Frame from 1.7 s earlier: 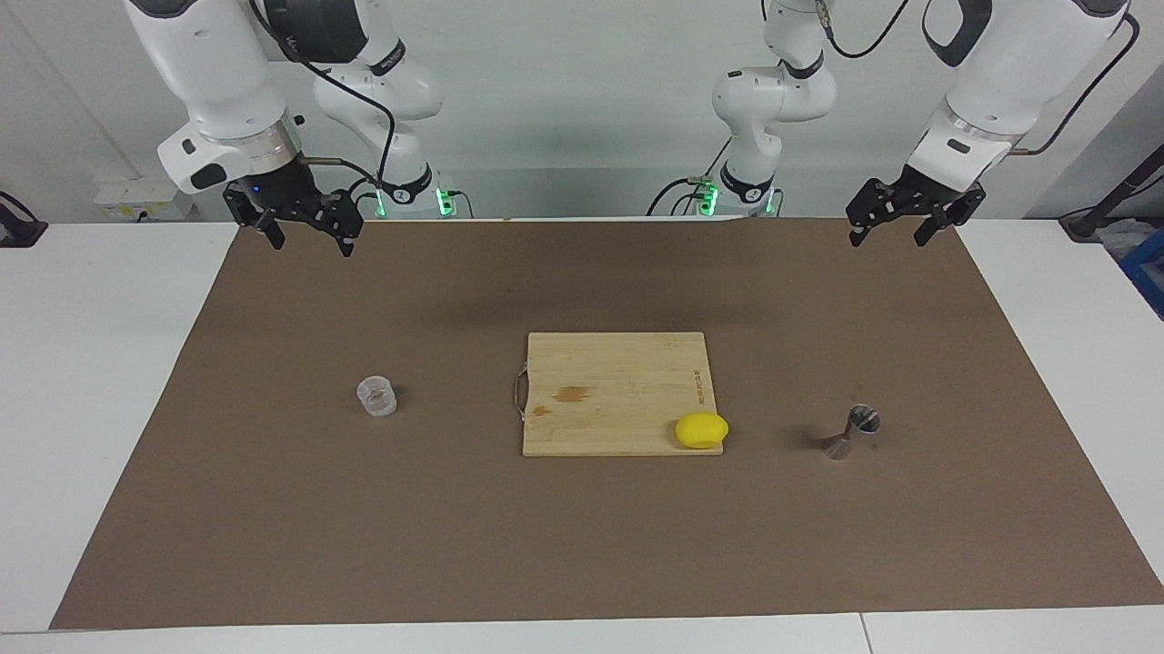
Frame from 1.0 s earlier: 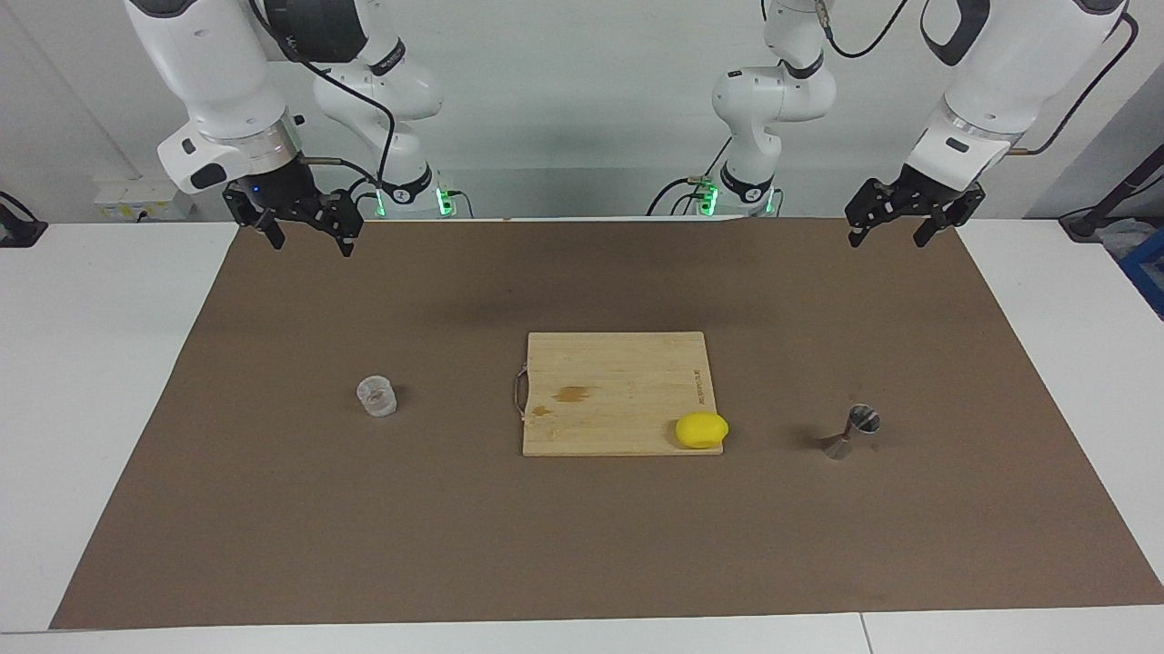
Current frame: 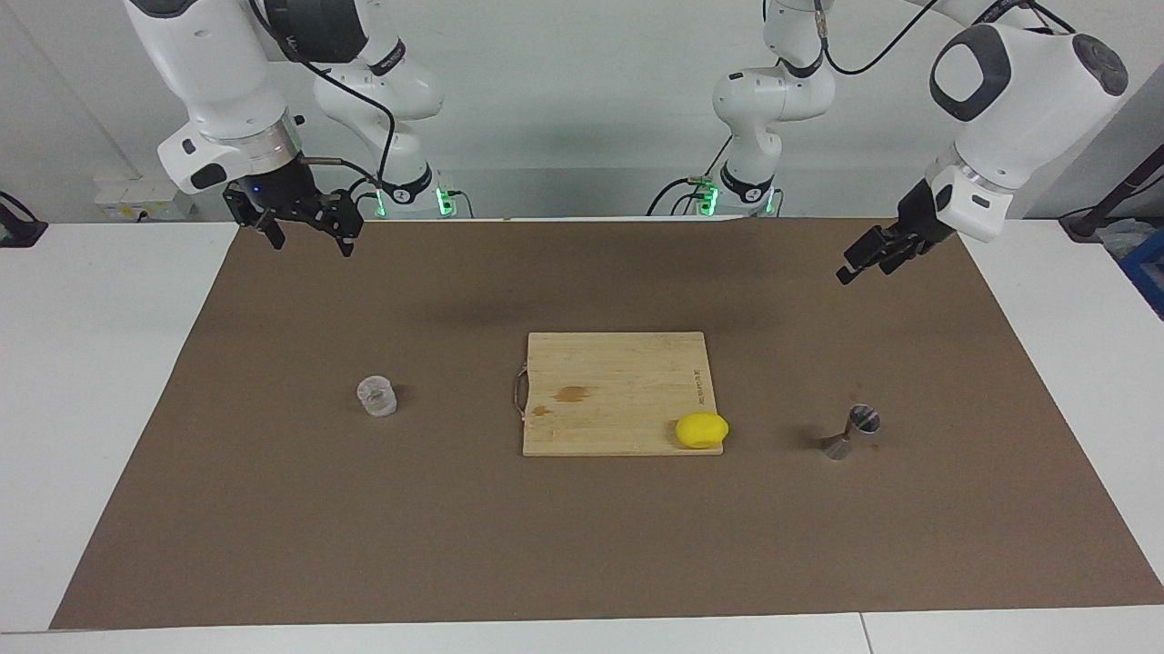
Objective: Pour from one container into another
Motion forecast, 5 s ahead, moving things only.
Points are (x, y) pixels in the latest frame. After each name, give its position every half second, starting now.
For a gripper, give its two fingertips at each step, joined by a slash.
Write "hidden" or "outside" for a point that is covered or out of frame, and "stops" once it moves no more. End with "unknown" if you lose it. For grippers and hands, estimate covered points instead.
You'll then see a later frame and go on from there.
robot's left gripper: (843, 278)/(883, 269) (886, 326)/(872, 291) (916, 373)/(868, 334) (899, 402)/(855, 364) (889, 418)/(845, 379) (891, 430)/(845, 390) (892, 441)/(844, 401) (892, 442)/(848, 406) (887, 442)/(848, 410) (878, 439)/(852, 418) (856, 435)/(831, 411)

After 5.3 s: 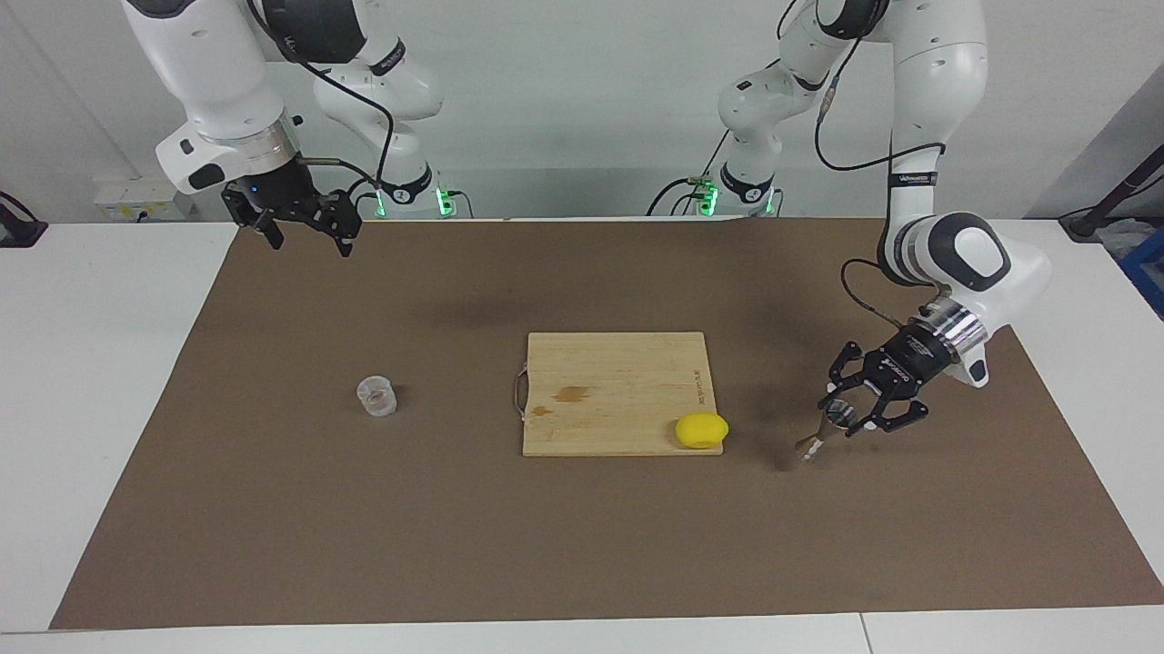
metal jigger: (826, 431) (675, 401) (596, 386) (569, 383) stops
robot's left gripper: (813, 420)/(789, 394) (677, 400)/(659, 373) (588, 387)/(573, 362) (570, 394)/(556, 371) (571, 398)/(557, 374) (584, 405)/(558, 363) (581, 386)/(555, 342) (686, 396)/(657, 356) (786, 409)/(764, 373) (873, 374)/(866, 344) (860, 350)/(894, 330)
robot's right gripper: (281, 244)/(345, 251) (281, 244)/(345, 251) (281, 244)/(345, 251) (281, 244)/(345, 251) (276, 251)/(337, 262) (280, 283)/(320, 311) (301, 339)/(319, 378) (324, 386)/(328, 429) (350, 384)/(350, 427) (366, 379)/(366, 421) (378, 378)/(377, 417)

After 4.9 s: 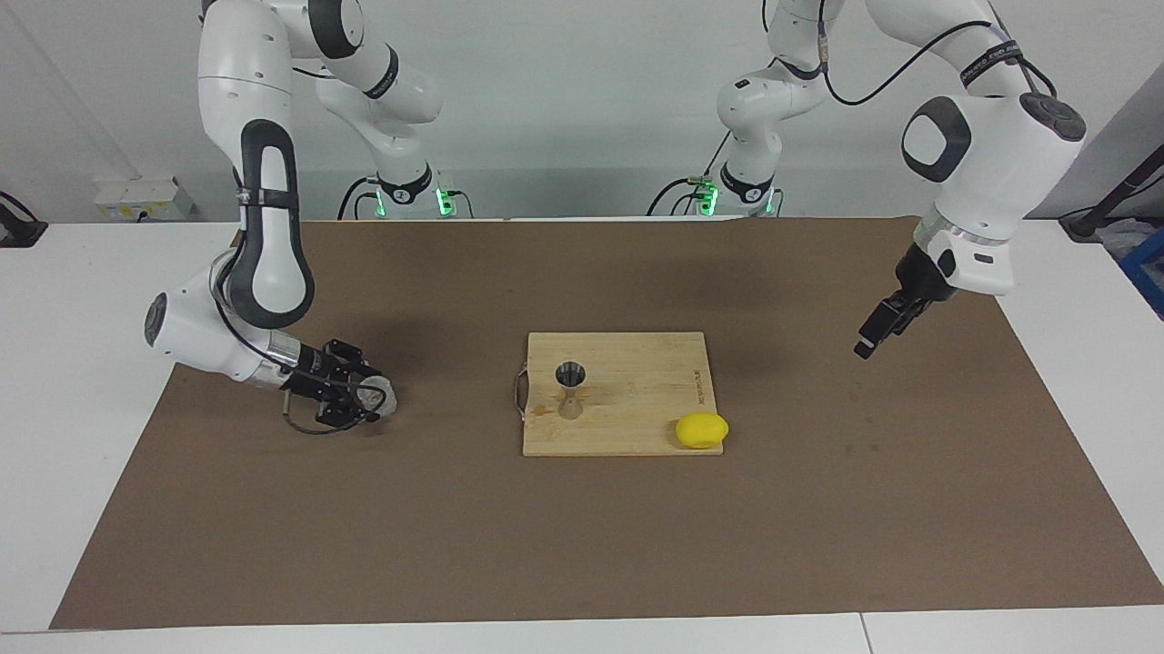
small clear plastic cup: (376, 396) (377, 396) (386, 394) (414, 391) (463, 387) (509, 385) (533, 382) stops
robot's left gripper: (865, 353)/(894, 331) (854, 317)/(906, 312) (850, 261)/(907, 261) (857, 234)/(915, 234) (858, 232)/(916, 232) (858, 232)/(916, 232) (865, 245)/(925, 245) (860, 244)/(920, 245) (867, 238)/(926, 238) stops
robot's right gripper: (378, 378)/(377, 418) (383, 385)/(382, 411) (387, 386)/(384, 411) (428, 383)/(424, 410) (481, 381)/(477, 409) (513, 380)/(514, 407) (531, 374)/(537, 399) (527, 374)/(536, 397) (534, 371)/(545, 393) stops

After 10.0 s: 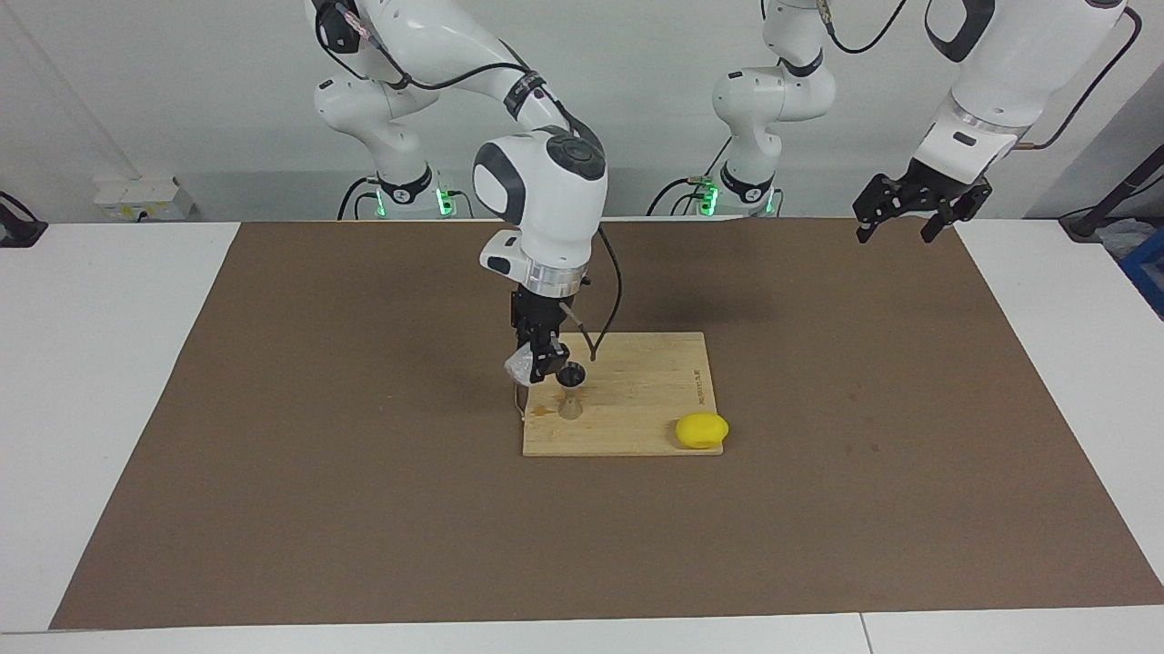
small clear plastic cup: (526, 363) (504, 372) (454, 386) (399, 394) (388, 394) (377, 399) stops
robot's right gripper: (523, 357)/(535, 379) (500, 365)/(505, 391) (453, 379)/(452, 407) (406, 387)/(403, 414) (394, 388)/(391, 413) (382, 389)/(378, 416) (372, 375)/(367, 419) (380, 354)/(401, 386) (349, 328)/(397, 346) (313, 278)/(372, 287) (269, 248)/(332, 260)

